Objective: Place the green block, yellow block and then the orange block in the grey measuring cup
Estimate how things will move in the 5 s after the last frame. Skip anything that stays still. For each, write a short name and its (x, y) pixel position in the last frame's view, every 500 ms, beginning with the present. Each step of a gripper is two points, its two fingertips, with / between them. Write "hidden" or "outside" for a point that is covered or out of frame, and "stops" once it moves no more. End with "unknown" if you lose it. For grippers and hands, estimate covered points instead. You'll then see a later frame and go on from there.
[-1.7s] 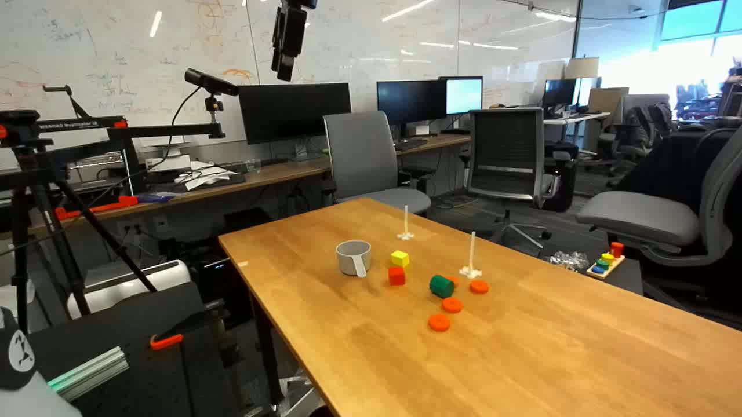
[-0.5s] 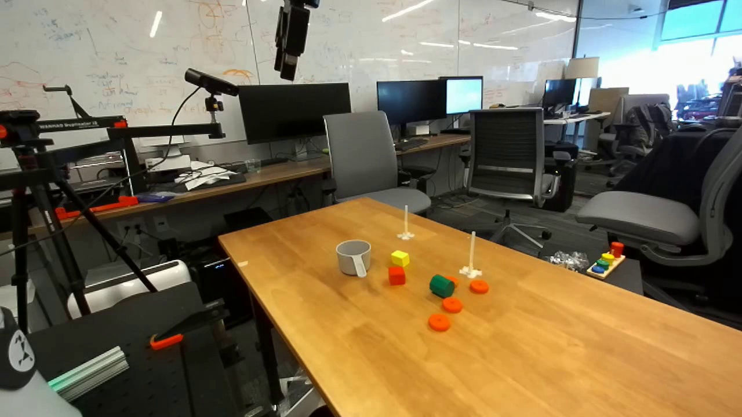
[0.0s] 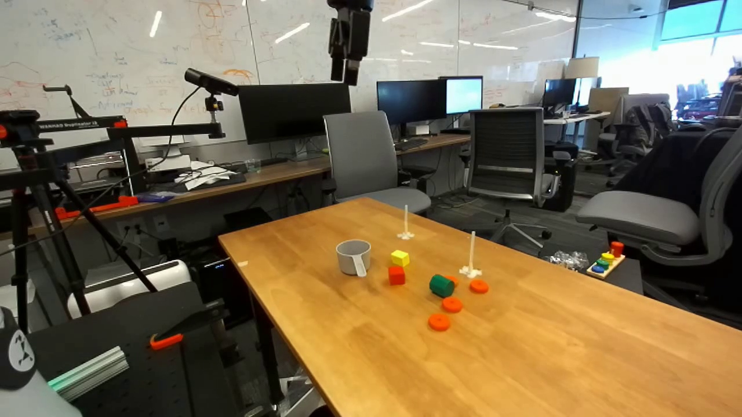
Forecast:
gripper: (351, 85)/(338, 82) (414, 124)/(396, 124) (419, 134)/(401, 133) (417, 164)/(391, 164) (449, 187)/(417, 191) (464, 201)/(433, 201) (470, 206)/(440, 205) (465, 220)/(436, 217) (455, 244)/(427, 239) (463, 261)/(434, 256) (457, 270)/(429, 263)

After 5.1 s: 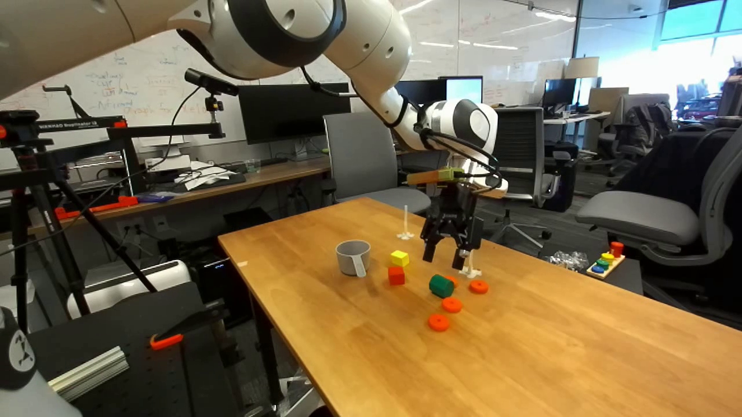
green cylinder block: (442, 286) (442, 286) (439, 286) (437, 287) (435, 287) (435, 288) (436, 288) (434, 286) (430, 279) (426, 271) (407, 254)
gripper: (457, 270)/(429, 263) (463, 273)/(434, 264) (450, 280)/(422, 268) (443, 270)/(415, 258) (448, 276)/(419, 264) (450, 308)/(421, 293) (448, 307)/(419, 293) (456, 301)/(427, 292) (453, 297)/(438, 293) (443, 290)/(429, 285) (417, 250)/(406, 246)

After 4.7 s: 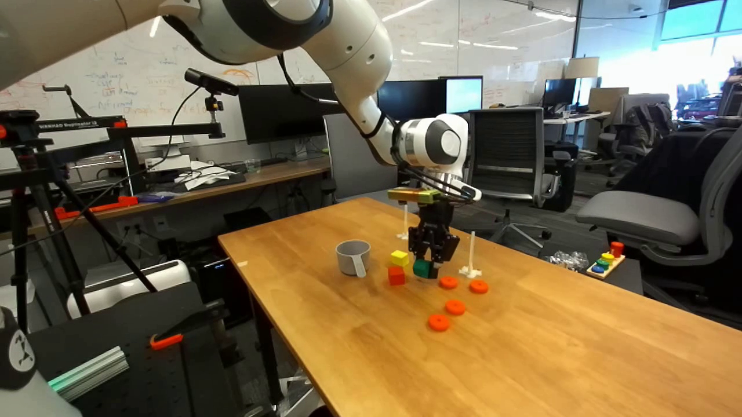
green cylinder block: (424, 269) (398, 246) (372, 223) (356, 223) (347, 231) (352, 252) (354, 258) stops
gripper: (433, 278)/(420, 274) (410, 240)/(399, 236) (378, 229)/(369, 223) (353, 237)/(346, 229) (348, 239)/(341, 228) (371, 256)/(357, 239) (402, 263)/(381, 250) (418, 250)/(395, 241) (421, 260)/(399, 249) (417, 254)/(396, 244) (406, 257)/(385, 247)

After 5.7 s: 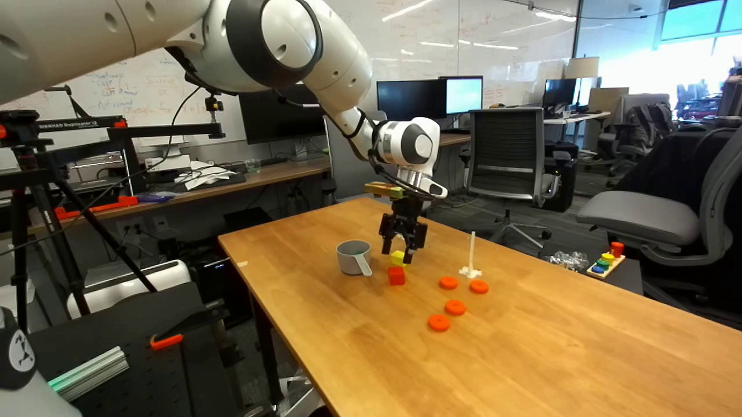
yellow cube block: (400, 259) (401, 257) (401, 245) (394, 222) (374, 222) (355, 221) (350, 238) (350, 249) stops
gripper: (407, 264)/(386, 255) (403, 266)/(393, 262) (405, 257)/(396, 253) (399, 226)/(390, 223) (377, 215)/(369, 211) (358, 228)/(350, 223) (344, 250)/(332, 240) (362, 256)/(344, 242) (390, 265)/(375, 248) (398, 276)/(386, 257) (403, 282)/(391, 263)

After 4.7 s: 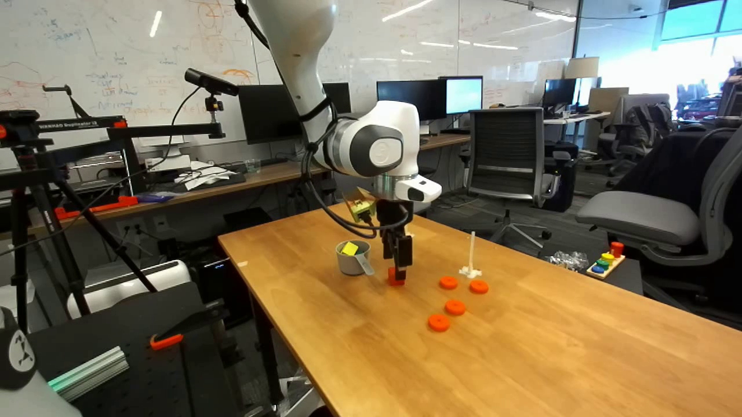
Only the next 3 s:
orange cube block: (397, 276) (396, 275) (394, 272) (390, 253) (385, 234) (373, 232) (362, 230)
gripper: (400, 279)/(388, 259) (404, 281)/(394, 266) (401, 277)/(397, 269) (398, 266)/(394, 258) (391, 240)/(387, 233) (371, 233)/(367, 226) (364, 234)/(360, 227)

